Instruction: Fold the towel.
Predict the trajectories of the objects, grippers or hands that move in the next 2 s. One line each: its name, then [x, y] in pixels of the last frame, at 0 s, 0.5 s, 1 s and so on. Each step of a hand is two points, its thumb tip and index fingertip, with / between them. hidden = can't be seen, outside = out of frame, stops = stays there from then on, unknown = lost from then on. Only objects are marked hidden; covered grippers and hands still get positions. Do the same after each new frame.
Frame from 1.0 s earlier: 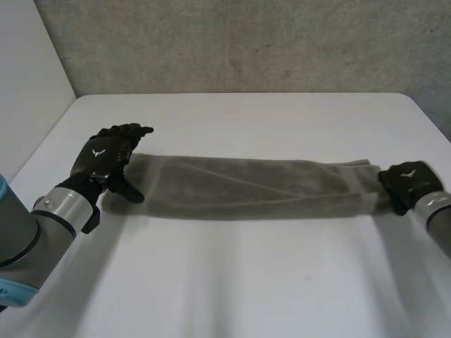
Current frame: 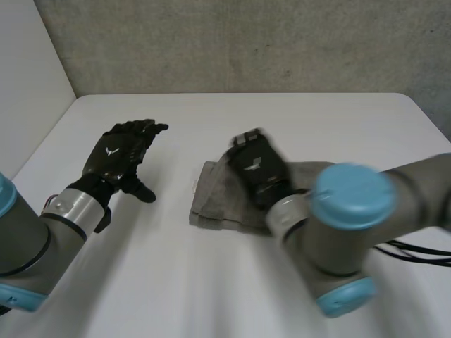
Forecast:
gray towel: [268, 196] [268, 196] [285, 199] [297, 203] [277, 202]
left robot hand: [153, 199]/[167, 127] [200, 197]/[215, 131] [195, 194]/[211, 123] [194, 184]/[208, 111] [188, 172]/[200, 95]
right robot hand: [233, 163]/[232, 146] [345, 223]/[333, 194] [357, 222]/[352, 195] [358, 194]/[348, 172] [257, 195]/[247, 178]

